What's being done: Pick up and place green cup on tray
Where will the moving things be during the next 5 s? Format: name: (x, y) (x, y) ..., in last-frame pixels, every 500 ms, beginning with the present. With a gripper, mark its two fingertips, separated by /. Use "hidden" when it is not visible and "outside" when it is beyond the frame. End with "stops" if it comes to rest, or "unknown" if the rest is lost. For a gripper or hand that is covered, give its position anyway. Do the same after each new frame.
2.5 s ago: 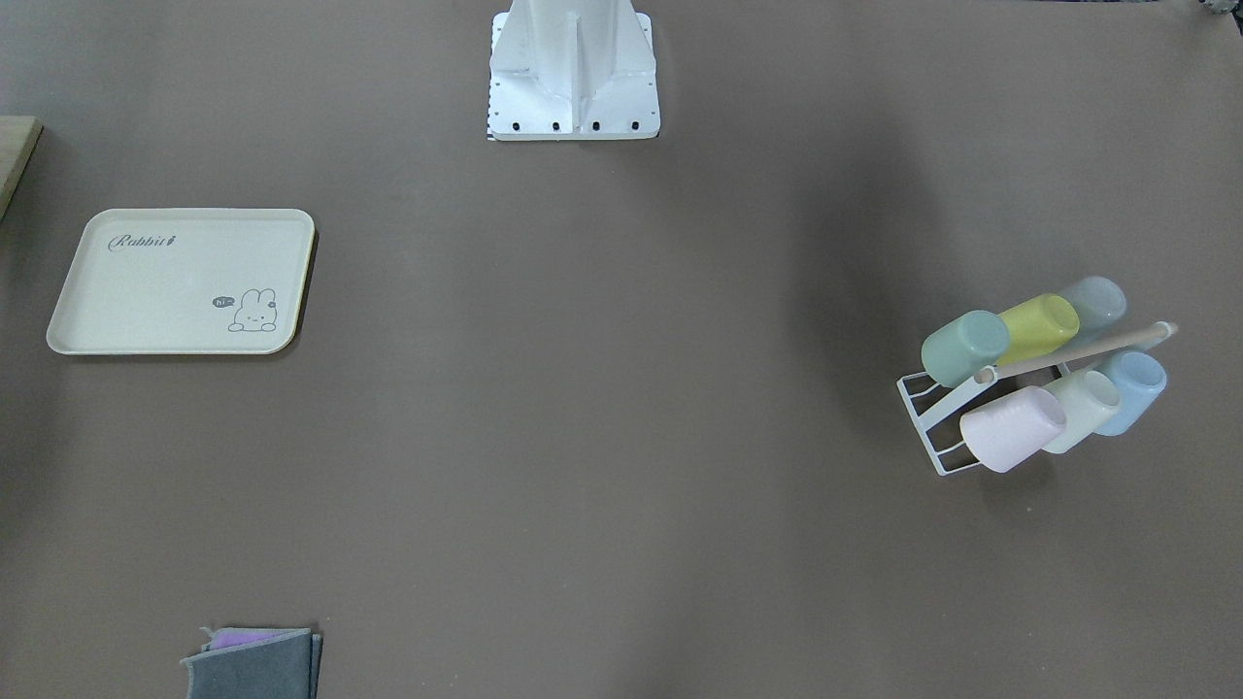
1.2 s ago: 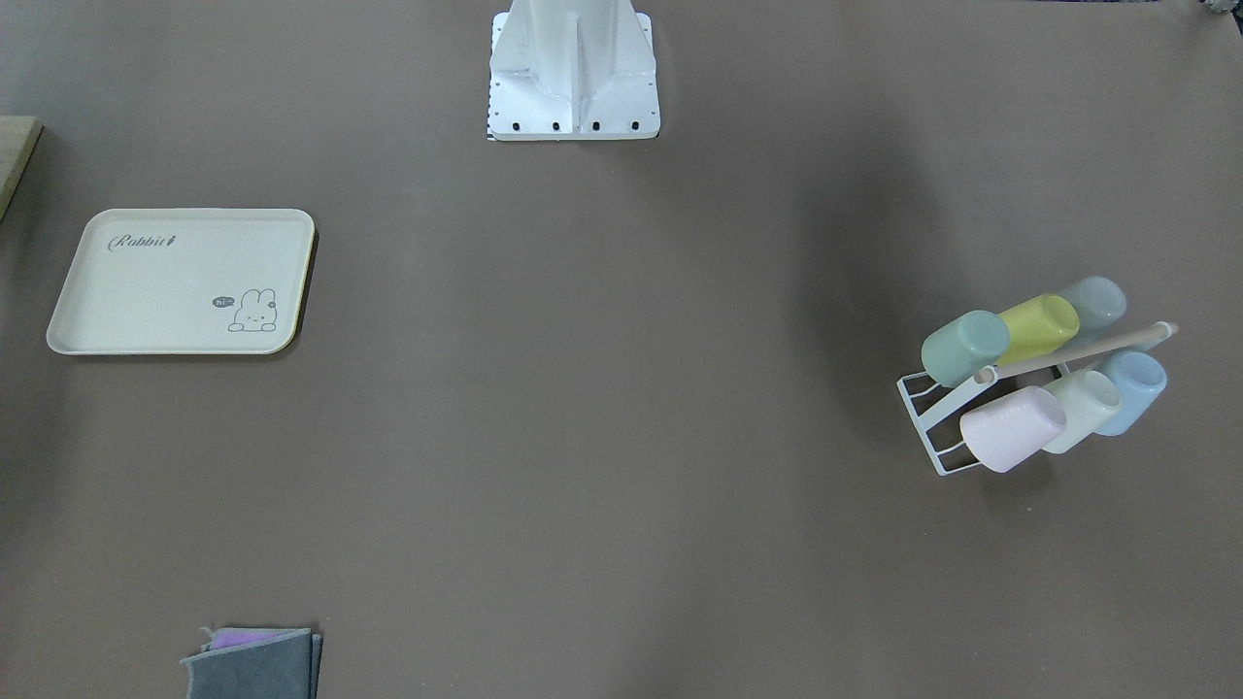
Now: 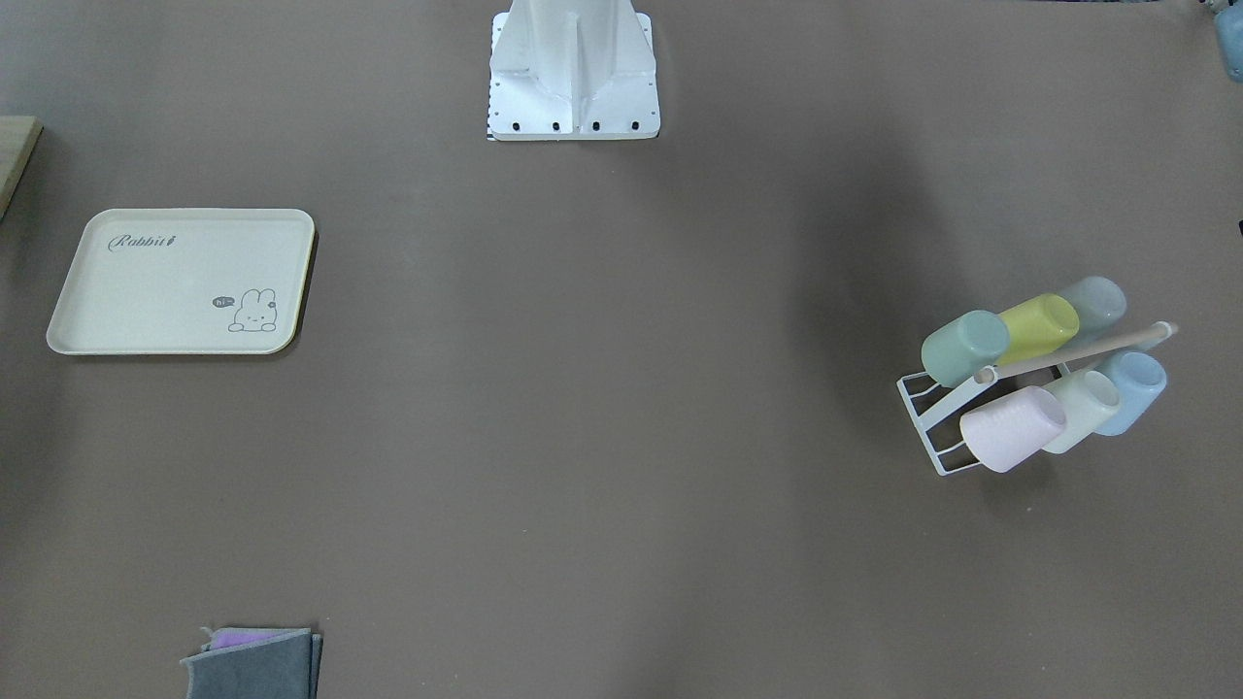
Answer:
robot's left gripper: outside outside/(1227, 243) outside/(1183, 231) (1214, 245)/(1120, 225) (1143, 239)/(1061, 211) (1087, 258)/(1024, 217) (1023, 328)/(1001, 262) (965, 361)/(965, 295) (938, 359)/(944, 294) (941, 371)/(954, 307) (956, 376)/(971, 314)
robot's right gripper: outside outside outside outside (30, 287)/outside (57, 278)/outside (81, 276)/(19, 277) (90, 275)/(28, 277) (91, 274)/(29, 277) (94, 274)/(32, 277) (97, 275)/(47, 277)

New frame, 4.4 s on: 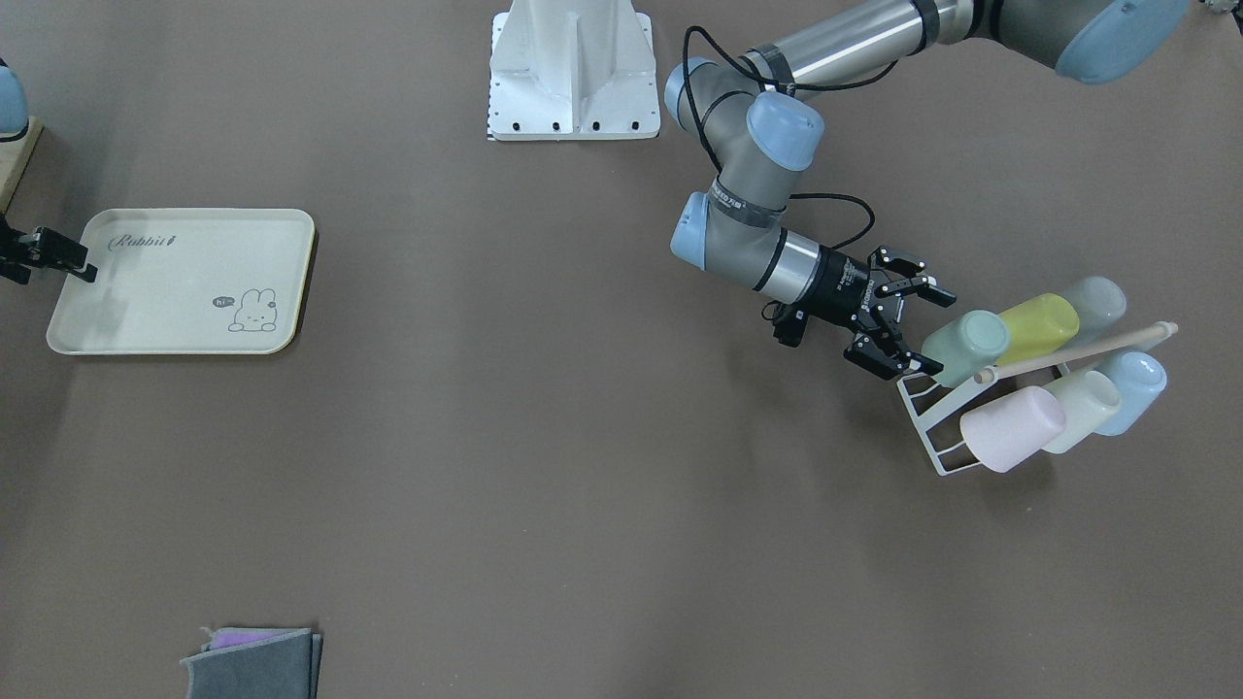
green cup: (965, 348) (965, 348) (965, 348) (965, 348) (967, 347) (971, 345) (984, 322) (997, 299) (983, 286) (896, 302) (810, 319)
cream rabbit tray: (183, 282) (183, 282) (183, 282) (183, 282) (183, 282) (183, 282) (185, 287) (187, 293) (221, 309) (345, 354) (468, 400)
robot's left gripper: (939, 369)/(951, 305) (954, 376)/(969, 314) (964, 373)/(977, 314) (966, 376)/(980, 317) (970, 379)/(985, 320) (977, 378)/(993, 319) (989, 374)/(1000, 329) (1019, 350)/(1027, 302) (1020, 294)/(1024, 246) (953, 269)/(922, 250) (853, 300)/(801, 306)
robot's right gripper: (93, 275)/(31, 277) (97, 275)/(45, 277) (95, 277)/(56, 278) (91, 278)/(64, 279) (88, 279)/(69, 280) (86, 279)/(70, 280) (80, 279)/(76, 279) (78, 275)/(74, 276) (79, 309)/(77, 310) (196, 414)/(193, 414) (342, 411)/(338, 412)

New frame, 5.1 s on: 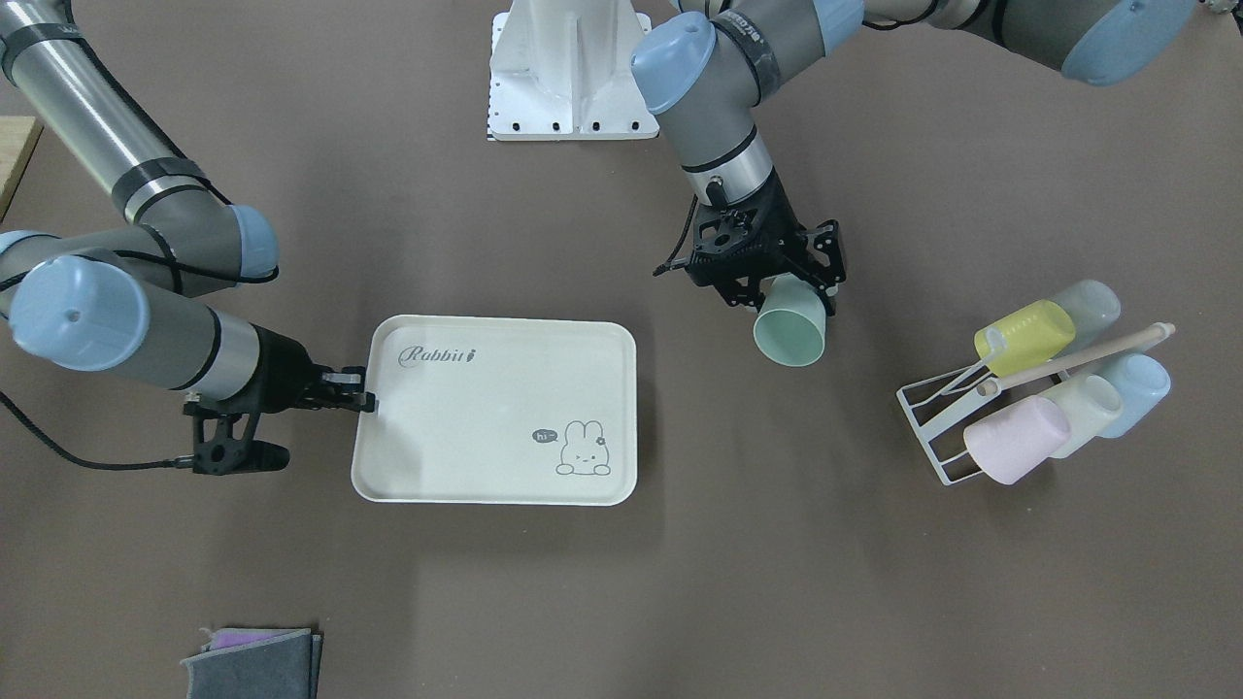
green cup: (790, 322) (696, 377) (664, 402) (640, 424) (644, 442) (634, 447) (621, 446) (610, 433) (599, 419) stops
cream rabbit tray: (495, 410) (574, 401) (585, 409) (586, 419) stops
robot's left gripper: (832, 311)/(778, 320) (726, 380)/(669, 386) (675, 410)/(615, 409) (660, 443)/(600, 441) (663, 459)/(607, 463) (658, 472)/(606, 481) (629, 455)/(578, 463) (610, 431)/(558, 440) (617, 431)/(566, 440) (623, 432)/(572, 442) (629, 424)/(565, 436)
robot's right gripper: (370, 405)/(367, 405) (459, 397)/(456, 397) (468, 410)/(464, 411) (480, 408)/(456, 413) (446, 418)/(382, 429) (298, 406)/(221, 412) (79, 362)/outside outside outside outside outside

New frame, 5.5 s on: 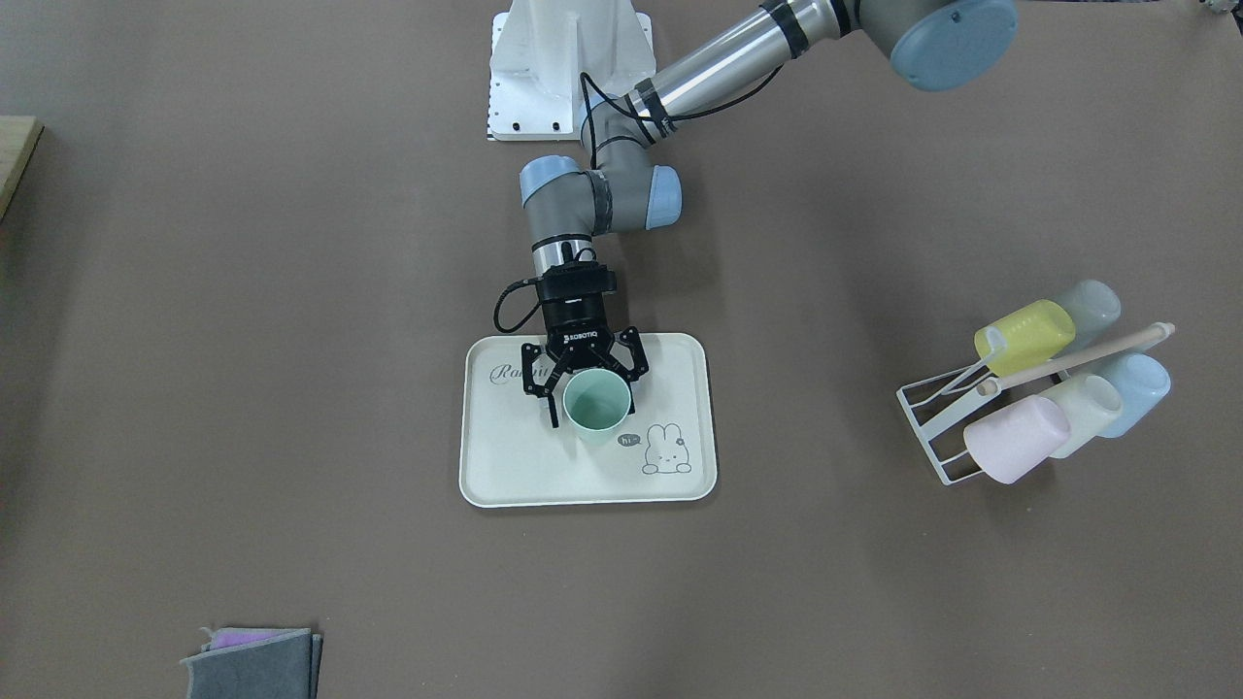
robot's left gripper: (626, 415)/(556, 427) (639, 405)/(568, 416) (631, 403)/(558, 410) (625, 411)/(550, 413) (632, 430)/(555, 430) (630, 440)/(549, 433) (680, 505)/(593, 484) (900, 572)/(804, 557) (1224, 531)/(1125, 538) outside outside

